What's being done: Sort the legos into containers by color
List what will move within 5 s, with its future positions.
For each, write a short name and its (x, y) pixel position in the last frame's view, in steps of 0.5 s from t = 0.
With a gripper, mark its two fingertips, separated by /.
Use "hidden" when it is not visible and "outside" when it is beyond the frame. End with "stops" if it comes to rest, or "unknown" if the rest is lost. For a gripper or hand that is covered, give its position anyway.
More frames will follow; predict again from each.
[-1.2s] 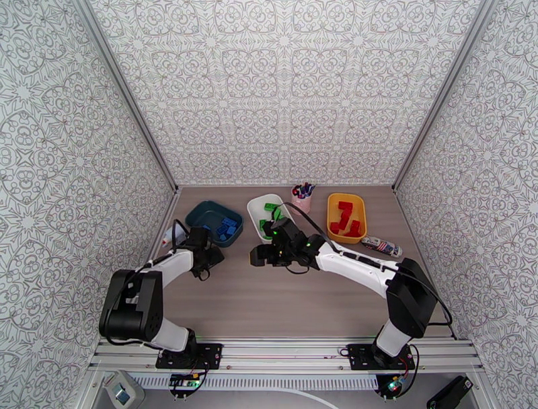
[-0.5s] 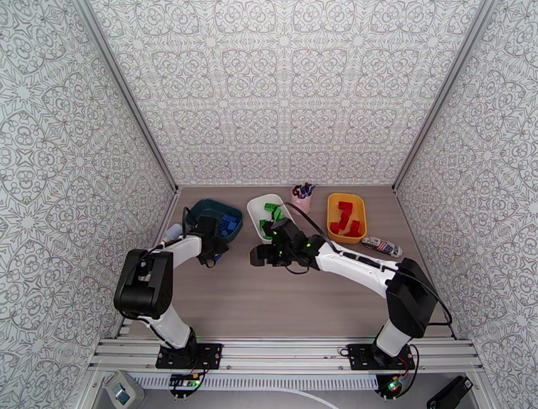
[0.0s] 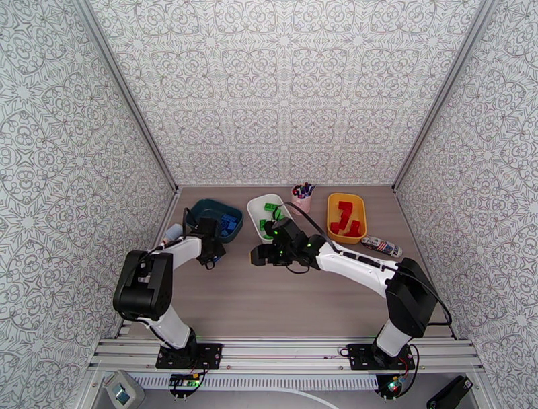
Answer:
blue lego brick: (216, 258) (217, 263) (213, 221) (214, 227) (214, 229) stops
left gripper: (214, 253)/(221, 258) (214, 258)/(221, 262) (211, 219)/(218, 223) (214, 208)/(221, 218) (200, 211)/(214, 228) (169, 239)/(202, 231) (174, 241)/(209, 234) stops
right gripper: (252, 263)/(252, 252) (254, 263)/(254, 252) (254, 263)/(254, 252) (268, 254)/(269, 241) (317, 231)/(327, 219) (349, 223)/(384, 227) (354, 231)/(389, 237) stops

